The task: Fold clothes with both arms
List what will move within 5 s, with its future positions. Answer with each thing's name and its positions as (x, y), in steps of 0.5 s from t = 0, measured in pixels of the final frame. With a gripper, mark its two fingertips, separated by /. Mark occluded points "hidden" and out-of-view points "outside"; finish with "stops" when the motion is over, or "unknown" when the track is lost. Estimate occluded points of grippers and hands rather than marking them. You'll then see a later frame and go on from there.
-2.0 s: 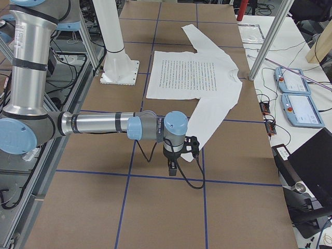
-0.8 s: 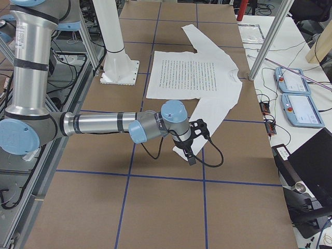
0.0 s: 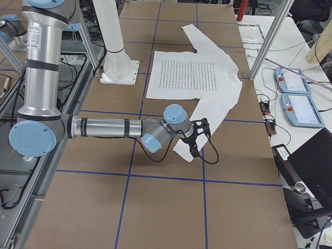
robot's right gripper: (195, 139)/(198, 154) (194, 144)/(195, 156) (190, 149)/(191, 161) (189, 153)/(190, 163) (189, 153)/(189, 163) (189, 153)/(189, 161) (189, 155)/(190, 155) (197, 138)/(197, 139) (209, 100)/(209, 100) (216, 67)/(216, 67) (221, 48)/(221, 48)

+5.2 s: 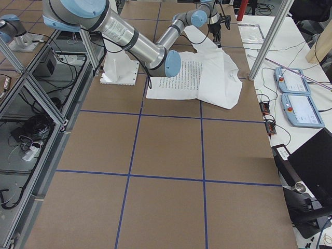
robot's left gripper: outside outside outside outside outside/(193, 3) (193, 12)/(188, 16) (189, 21)/(184, 25) (187, 25)/(182, 29) (186, 27)/(181, 30) (184, 29)/(182, 30) (183, 29)/(183, 29)
robot's right gripper: (220, 48)/(220, 48) (218, 51)/(218, 52) (220, 46)/(219, 49) (222, 41)/(220, 49) (221, 49)/(221, 58) (214, 66)/(217, 77) (208, 74)/(210, 85) stops

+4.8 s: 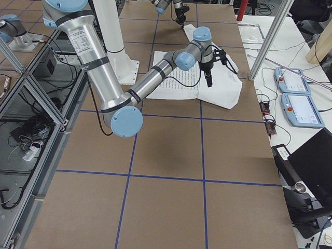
robot's left gripper: (183, 29)/(183, 29) (188, 27)/(188, 27) (206, 28)/(206, 28) (220, 38)/(220, 38) (218, 56)/(218, 56) (202, 73)/(202, 74) (204, 71)/(202, 73) (207, 48)/(203, 51) (208, 34)/(203, 37) stops
robot's right gripper: (207, 75)/(210, 87) (207, 75)/(210, 87) (207, 75)/(209, 87) (207, 76)/(209, 87) (207, 76)/(210, 87) (207, 76)/(210, 88) (208, 76)/(210, 87) (208, 70)/(209, 80) (209, 70)/(210, 77) (202, 74)/(204, 79) (198, 80)/(202, 84)

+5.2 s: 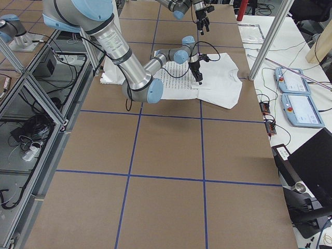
robot's left gripper: (208, 33)/(203, 36) (207, 33)/(202, 36) (207, 33)/(202, 36) (207, 33)/(202, 36) (206, 33)/(202, 36) (196, 36)/(193, 38) (176, 41)/(173, 42) (161, 48)/(160, 51) (159, 50)/(158, 54) (158, 51)/(157, 54) (156, 53)/(155, 56)
robot's right gripper: (197, 82)/(201, 85) (197, 83)/(199, 85) (198, 87)/(198, 87) (200, 91)/(201, 92) (202, 88)/(206, 94) (193, 83)/(195, 92) (172, 82)/(171, 94) (162, 87)/(160, 98) stops

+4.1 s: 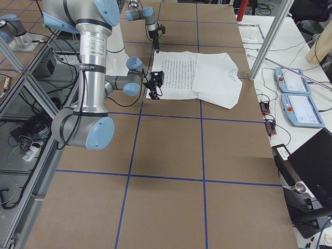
robot's right gripper: (160, 88)/(159, 99) (160, 88)/(159, 99) (160, 88)/(159, 99) (159, 87)/(158, 98) (158, 85)/(155, 95) (154, 87)/(150, 95) (154, 89)/(151, 96) (154, 90)/(151, 98) (154, 92)/(150, 98) (153, 93)/(150, 98) (152, 94)/(150, 99)

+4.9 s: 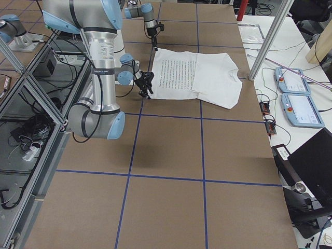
white long-sleeved printed shirt: (198, 78) (196, 78) (193, 78) (191, 77) (191, 76) (194, 78) (198, 80) (202, 82) stops
robot's left gripper: (157, 52)/(157, 52) (157, 52)/(157, 52) (157, 51)/(157, 51) (155, 39)/(155, 39) (157, 28)/(157, 28) (178, 31)/(178, 31) (199, 32)/(199, 32) (213, 43)/(213, 43) (216, 50)/(216, 51) (214, 54)/(214, 54) (212, 51)/(211, 54)
robot's right gripper: (152, 94)/(150, 99) (152, 95)/(150, 99) (151, 95)/(151, 95) (144, 77)/(144, 77) (146, 69)/(145, 69) (162, 68)/(162, 68) (185, 74)/(184, 74) (205, 83)/(204, 83) (215, 90)/(215, 90) (216, 95)/(216, 96) (217, 91)/(215, 96)

